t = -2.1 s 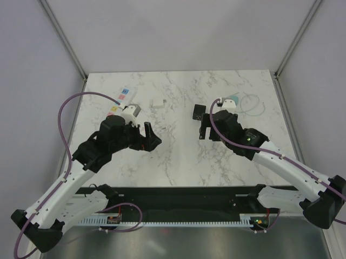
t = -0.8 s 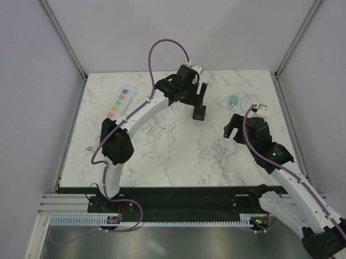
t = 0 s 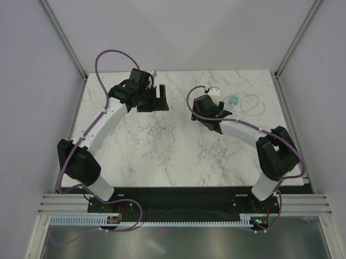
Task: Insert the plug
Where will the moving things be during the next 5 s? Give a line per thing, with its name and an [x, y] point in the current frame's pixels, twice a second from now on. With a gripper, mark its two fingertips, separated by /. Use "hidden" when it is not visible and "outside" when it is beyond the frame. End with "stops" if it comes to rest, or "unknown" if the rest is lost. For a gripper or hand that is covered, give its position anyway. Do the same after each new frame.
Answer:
black cube plug adapter: [199, 112] hidden hidden [185, 134] [172, 136] [165, 128] [166, 125] [170, 124] [171, 123] [173, 111] [177, 96]
robot's left gripper: [152, 110]/[168, 109] [142, 116]/[157, 113] [144, 114]/[158, 111] [152, 97]/[165, 95] [151, 117]/[163, 115] [158, 115]/[168, 113] [161, 119]/[170, 115] [164, 121]/[169, 116] [168, 115]/[168, 115] [161, 110]/[165, 100] [160, 98]/[163, 87]
robot's right gripper: [198, 114]/[215, 116] [194, 114]/[210, 113] [198, 113]/[209, 111] [185, 134]/[190, 127] [173, 139]/[173, 133] [165, 130]/[163, 124] [166, 126]/[165, 120] [170, 125]/[169, 119] [173, 124]/[173, 118] [169, 112]/[171, 106] [174, 99]/[182, 93]

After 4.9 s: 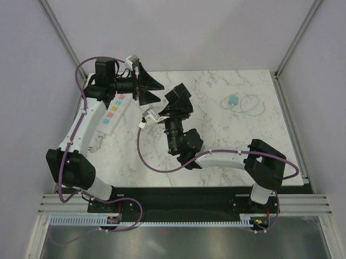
black cube plug adapter: [178, 94] [173, 102] [172, 105] [173, 106] [176, 108] [179, 107] [178, 103] [175, 92] [167, 82] [168, 90] [169, 92]
robot's left gripper: [160, 99]/[164, 88] [163, 104]/[166, 93] [167, 109]/[170, 99] [168, 109]/[171, 101] [170, 111]/[174, 102] [173, 109]/[176, 100] [172, 105]/[175, 96] [170, 93]/[172, 83] [161, 83]/[163, 74] [161, 91]/[162, 86] [162, 91]/[162, 88]
robot's right gripper: [174, 96]/[183, 90] [169, 104]/[176, 98] [169, 106]/[175, 100] [170, 108]/[175, 101] [171, 111]/[176, 103] [173, 111]/[180, 103] [174, 111]/[179, 102] [174, 117]/[176, 108] [185, 96]/[205, 89] [184, 92]/[193, 94] [187, 93]/[184, 92]

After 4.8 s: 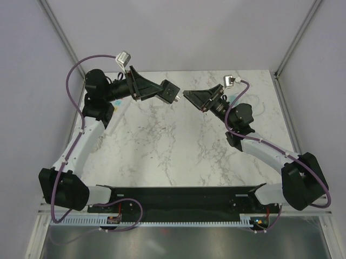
black cube plug adapter: [168, 92] [171, 93] [172, 94] [173, 99] [174, 105] [173, 110] [173, 111] [173, 112] [173, 113] [167, 101] [143, 89]
robot's left gripper: [162, 91]/[162, 87] [165, 92]/[165, 89] [167, 93]/[167, 90] [168, 99]/[167, 96] [169, 108]/[169, 105] [169, 112]/[169, 109] [169, 114]/[169, 112] [171, 114]/[171, 112] [172, 115]/[172, 113] [169, 107]/[171, 110] [133, 87]/[144, 90]
robot's right gripper: [184, 92]/[185, 94] [185, 94]/[184, 94] [175, 99]/[174, 98] [176, 101]/[175, 99] [177, 110]/[176, 107] [177, 114]/[176, 110] [177, 115]/[176, 111] [177, 116]/[177, 112] [177, 116]/[177, 113] [201, 114]/[206, 106] [203, 126]/[210, 119]

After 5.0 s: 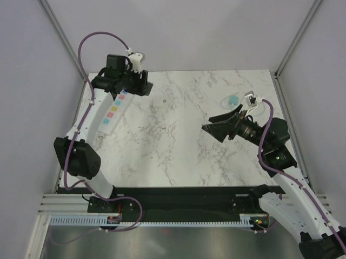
black cube plug adapter: [145, 89] [102, 103] [97, 116] [116, 122] [139, 120] [140, 114] [139, 115] [138, 113] [137, 110] [136, 109] [138, 115]
white power strip with coloured sockets: [116, 110] [116, 110] [116, 110] [124, 110] [133, 109] stops
robot's left gripper: [137, 86]/[148, 90] [89, 101]/[101, 102] [90, 117]/[101, 117] [106, 125]/[118, 125] [133, 115]/[143, 120] [135, 107]/[143, 113] [134, 109]/[140, 115] [135, 112]/[141, 118] [133, 111]/[139, 118] [131, 104]/[137, 111] [133, 110]/[138, 118]
robot's right gripper: [203, 126]/[210, 118] [202, 128]/[209, 121] [200, 130]/[207, 124] [201, 130]/[208, 124] [200, 130]/[207, 124] [198, 132]/[205, 127] [197, 133]/[205, 130] stops

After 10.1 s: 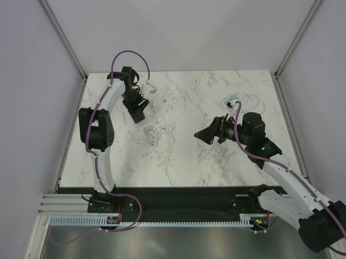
small white charger: [158, 103] [158, 103] [158, 103] [158, 103] [158, 103] hidden hidden [158, 103] [158, 103] [158, 103] [167, 108]
robot's left gripper: [133, 112]/[139, 118] [134, 111]/[139, 118] [135, 114]/[141, 121] [135, 112]/[141, 119] [139, 105]/[149, 117] [166, 100]/[179, 116] [155, 115]/[171, 126] [142, 109]/[161, 117] [138, 107]/[157, 114] stops
robot's right gripper: [195, 134]/[205, 130] [195, 134]/[205, 130] [195, 134]/[206, 130] [196, 134]/[207, 131] [198, 131]/[211, 129] [212, 107]/[229, 111] [219, 101]/[235, 103] [171, 102]/[183, 97] [161, 95]/[171, 95] [161, 99]/[168, 99] [167, 103]/[171, 103]

